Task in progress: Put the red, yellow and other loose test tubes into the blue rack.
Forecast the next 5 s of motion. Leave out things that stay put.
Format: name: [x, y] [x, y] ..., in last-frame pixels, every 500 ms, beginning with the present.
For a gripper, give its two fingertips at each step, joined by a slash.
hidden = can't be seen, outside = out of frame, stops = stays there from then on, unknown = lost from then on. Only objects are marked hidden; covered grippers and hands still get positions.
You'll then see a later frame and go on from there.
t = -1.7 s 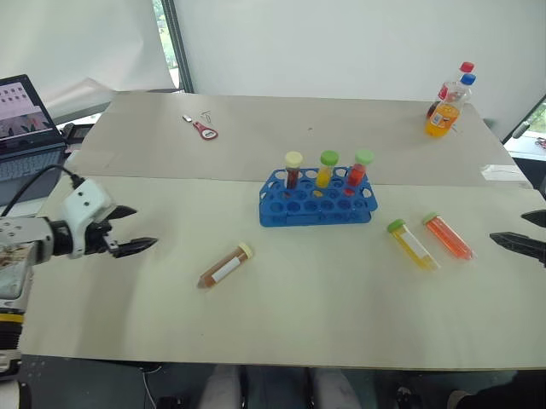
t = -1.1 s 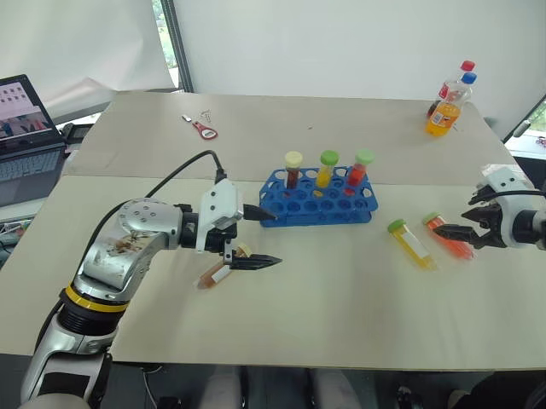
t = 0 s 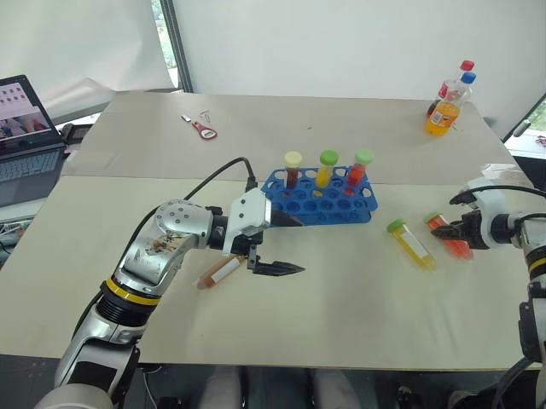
red test tube with green cap: [448, 236] [412, 209] [367, 177] [363, 175] [366, 176] [365, 180] [361, 189] [360, 197] [362, 197] stops
left gripper: [305, 269]/[304, 225] [302, 258]/[296, 216] [301, 244]/[288, 204] [300, 244]/[286, 204] [303, 237]/[287, 200] [307, 232]/[288, 196] [308, 229]/[289, 193] [309, 227]/[290, 191] [304, 252]/[292, 212] [299, 276]/[295, 232] [294, 284]/[292, 239]
right gripper: [431, 232]/[450, 223] [396, 203]/[416, 197] [355, 168]/[375, 165] [354, 165]/[372, 163] [358, 164]/[376, 166] [355, 169]/[376, 172] [341, 181]/[373, 182] [336, 193]/[375, 188] [361, 214]/[394, 202] [387, 236]/[413, 216] [394, 243]/[415, 220]

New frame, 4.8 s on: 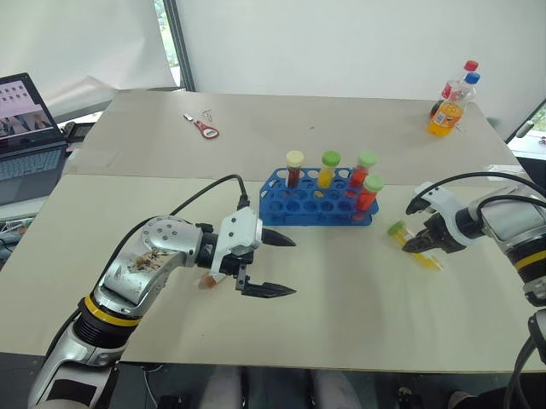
yellow test tube with green cap: [415, 246] [381, 222] [340, 191] [325, 181] [326, 185] [328, 194] [330, 197] [333, 198] [336, 199] stops
brown test tube with cream cap: [225, 266] [225, 266] [225, 266] [225, 266] [225, 266] [225, 266] [227, 265] [229, 264] [234, 260] [273, 217] [306, 183]
left gripper: [296, 291]/[296, 245] [285, 272]/[278, 229] [268, 252]/[256, 213] [265, 243]/[251, 206] [269, 237]/[253, 202] [254, 246]/[239, 212] [241, 262]/[227, 231] [239, 271]/[226, 245] [242, 266]/[234, 251] [286, 219]/[275, 206] [322, 181]/[310, 172]
right gripper: [402, 249]/[424, 224] [369, 223]/[390, 206] [328, 190]/[348, 182] [314, 178]/[334, 175] [315, 181]/[336, 180] [323, 209]/[349, 197] [324, 252]/[344, 226] [320, 287]/[332, 253] [328, 282]/[342, 251] [337, 264]/[355, 233] [343, 251]/[366, 222]

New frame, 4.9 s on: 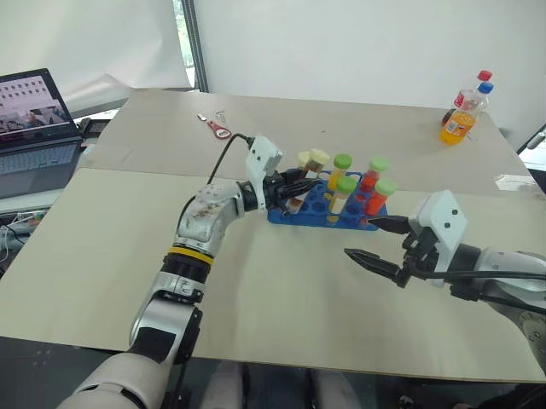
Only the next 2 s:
brown test tube with cream cap: [305, 182] [310, 181] [312, 181] [308, 185] [301, 196]
left gripper: [321, 181]/[307, 170] [324, 180]/[311, 171] [325, 179]/[311, 171] [321, 185]/[306, 177] [282, 224]/[264, 194]
right gripper: [344, 250]/[366, 220] [345, 249]/[370, 222] [348, 244]/[376, 219] [350, 229]/[381, 206] [363, 228]/[395, 202]

